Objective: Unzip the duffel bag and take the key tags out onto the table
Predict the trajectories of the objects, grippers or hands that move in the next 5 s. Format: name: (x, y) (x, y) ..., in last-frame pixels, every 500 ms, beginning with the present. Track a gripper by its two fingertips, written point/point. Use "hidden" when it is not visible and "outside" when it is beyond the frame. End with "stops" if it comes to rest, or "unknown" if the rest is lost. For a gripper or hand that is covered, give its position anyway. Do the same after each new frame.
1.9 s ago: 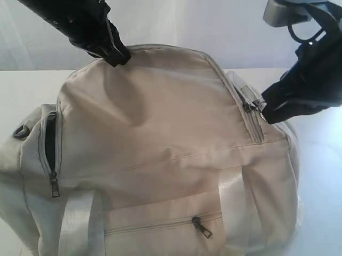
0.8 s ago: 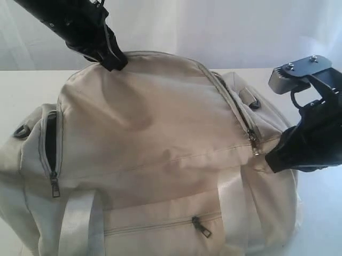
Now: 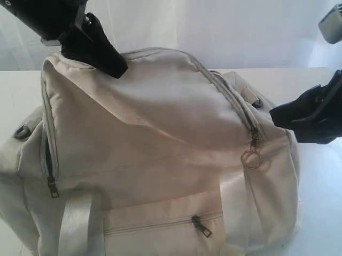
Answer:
beige duffel bag: (153, 162) (154, 172) (155, 172) (155, 172) (156, 172) (158, 172) (161, 173) (163, 174) (163, 174) (181, 175) (205, 175)
bunch of colourful key tags: hidden (136, 151) (136, 151) (136, 151) (136, 151) (136, 151) (136, 151) (136, 151) (136, 151) (146, 149) (169, 147)
robot's left gripper: (120, 72)/(122, 73) (110, 207)/(111, 211) outside (75, 204)/(85, 228) (72, 230)/(77, 239) stops
robot's right gripper: (272, 117)/(301, 103) (274, 115)/(304, 101) (273, 119)/(303, 105) (228, 122)/(242, 115) (140, 190)/(140, 190) (225, 224)/(225, 224) (218, 142)/(218, 142) (248, 109)/(282, 90) (243, 130)/(264, 117) (293, 127)/(298, 125) outside

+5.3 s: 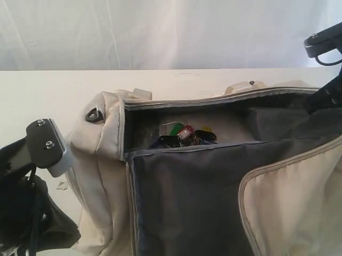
robot's left gripper: (73, 228)/(78, 237) (59, 196)/(65, 205) (118, 110)/(126, 115) (173, 123)/(180, 127) (167, 130)/(189, 150) (173, 140)/(196, 158) (183, 131)/(185, 133) (182, 126)/(184, 128) (189, 132)/(197, 161) (191, 147)/(196, 170) (190, 141)/(194, 160)
robot's right gripper: outside (300, 118)/(337, 109) (305, 85)/(324, 83) (288, 147)/(289, 147) (282, 144)/(284, 144) stops

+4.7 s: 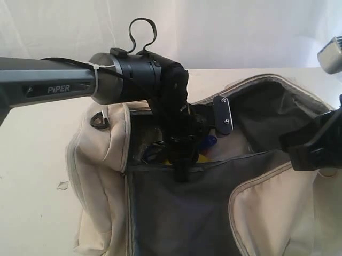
bunch of colourful key tags: (180, 151) (185, 139) (191, 119) (186, 110) (160, 90) (106, 67) (71, 72) (63, 118) (55, 165) (43, 198) (37, 206)
robot's left gripper: (191, 147)/(195, 168) (192, 124)/(197, 144) (192, 91)/(198, 112) (185, 80)/(193, 102) (153, 49)/(162, 71) (101, 21)/(110, 47) (27, 2)/(42, 26) (11, 99)/(23, 119) (40, 154)/(53, 172) (54, 164)/(69, 178) (59, 177)/(74, 189)

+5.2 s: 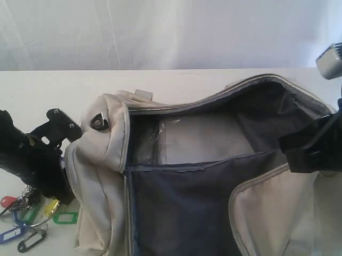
robot's left gripper: (60, 173)/(77, 187) (39, 143)/(59, 155) outside outside outside outside outside outside outside outside outside
robot's right gripper: (281, 145)/(282, 145) (281, 145)/(282, 144) (281, 143)/(282, 142) (281, 138)/(282, 137) (281, 138)/(282, 137) (281, 138)/(282, 137) (281, 138)/(282, 137) (281, 137)/(282, 137) (281, 137)/(282, 137) (281, 137)/(282, 137) (298, 123)/(299, 122)

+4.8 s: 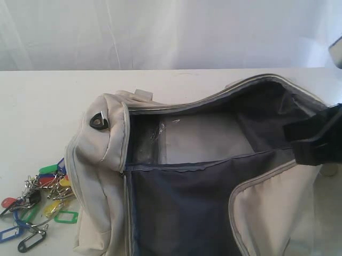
robot's right gripper: (284, 134)/(285, 134) (323, 109)/(324, 109) outside outside outside outside outside outside outside outside outside

